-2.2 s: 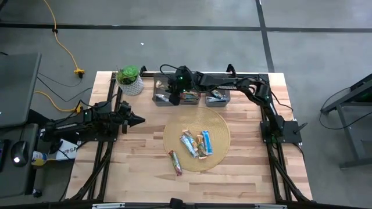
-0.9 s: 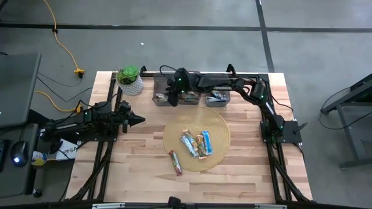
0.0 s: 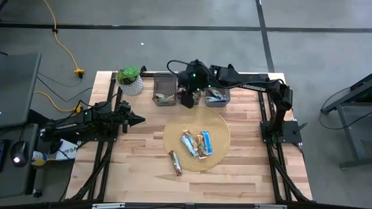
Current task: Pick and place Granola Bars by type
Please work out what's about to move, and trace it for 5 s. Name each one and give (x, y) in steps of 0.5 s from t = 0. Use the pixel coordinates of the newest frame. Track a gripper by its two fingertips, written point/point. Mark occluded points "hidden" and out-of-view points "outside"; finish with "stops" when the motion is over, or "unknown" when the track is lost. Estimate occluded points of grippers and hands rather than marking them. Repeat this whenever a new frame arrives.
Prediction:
bright blue granola bar: (207, 142) (207, 142) (207, 142) (207, 142) (207, 142) (207, 142) (207, 142) (208, 143) (208, 141) (207, 137) (205, 125)
robot's right gripper: (176, 94)/(177, 88) (201, 109)/(207, 105) (206, 127)/(213, 123) (205, 141)/(212, 138) (205, 141)/(211, 139) (205, 142)/(211, 140) (204, 141)/(210, 139) (205, 142)/(211, 140) (209, 143)/(212, 141) (207, 140)/(209, 140) (203, 127)/(205, 127)

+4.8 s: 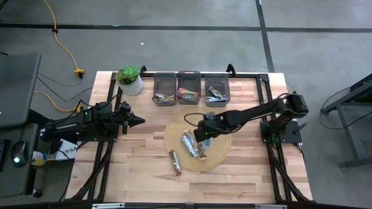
bright blue granola bar: (206, 135) (203, 109) (207, 85) (210, 74) (216, 74) (214, 83) (216, 90) (217, 93) (217, 94) hidden hidden
robot's right gripper: (205, 134)/(207, 134) (199, 112)/(201, 111) (201, 83)/(203, 82) (205, 77)/(207, 75) (214, 75)/(216, 73) (211, 87)/(213, 85) (217, 93)/(219, 91) (213, 95)/(217, 91) (205, 81)/(210, 76) (192, 100)/(196, 92) (195, 124)/(202, 117)

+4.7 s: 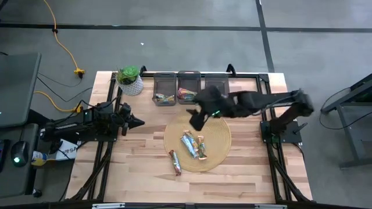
brown and green granola bar: (202, 147) (202, 147) (202, 147) (202, 147) (202, 147) (202, 147) (202, 147) (201, 146) (199, 141) (187, 125) (173, 118)
robot's right gripper: (187, 109)/(192, 101) (194, 133)/(202, 128) (197, 143)/(205, 140) (200, 149)/(208, 146) (199, 146)/(207, 143) (199, 148)/(207, 145) (200, 150)/(207, 148) (202, 150)/(206, 149) (201, 146)/(203, 145) (185, 131)/(187, 129) (173, 125)/(174, 122)

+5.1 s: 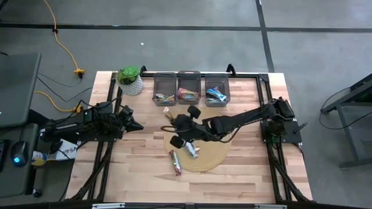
brown and green granola bar: (171, 117) (163, 86) (169, 69) (165, 78) (162, 86) (164, 89) stops
robot's left gripper: (142, 128)/(142, 129) (143, 127)/(143, 127) (144, 120)/(144, 120) (144, 116)/(144, 116) (144, 117)/(144, 117) (144, 118)/(144, 118) stops
robot's right gripper: (172, 122)/(173, 120) (162, 93)/(163, 91) (166, 75)/(168, 72) (159, 81)/(160, 79) (166, 93)/(166, 91) (166, 94)/(167, 90) (164, 87)/(166, 80) (179, 108)/(182, 102) (185, 139)/(191, 134) (184, 148)/(189, 144) (185, 147)/(190, 142)

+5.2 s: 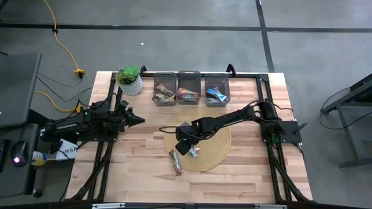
light blue and silver granola bar: (189, 146) (189, 146) (189, 147) (188, 150) (188, 151) (183, 152) (167, 152) (153, 136) (150, 123) (149, 102) (156, 64)
robot's right gripper: (185, 146)/(190, 141) (185, 147)/(190, 142) (185, 147)/(190, 142) (187, 151)/(191, 146) (186, 151)/(189, 147) (184, 152)/(185, 151) (165, 153)/(166, 152) (152, 137)/(151, 136) (151, 129)/(151, 129) (146, 106)/(145, 105) (157, 62)/(157, 61)

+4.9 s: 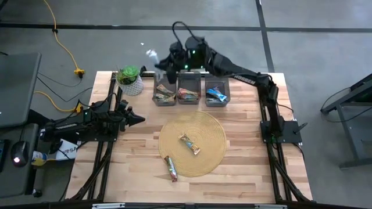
light blue and silver granola bar: (156, 65) (158, 62) (160, 78) (164, 85) (165, 85) (162, 87) stops
robot's right gripper: (154, 68)/(155, 66) (157, 62)/(158, 61) (157, 83)/(158, 82) (163, 84)/(164, 84) (164, 83)/(165, 83) (161, 85)/(164, 84) (157, 79)/(159, 75) (179, 100)/(181, 95) (188, 130)/(190, 125) (186, 143)/(191, 138) (180, 144)/(184, 138)

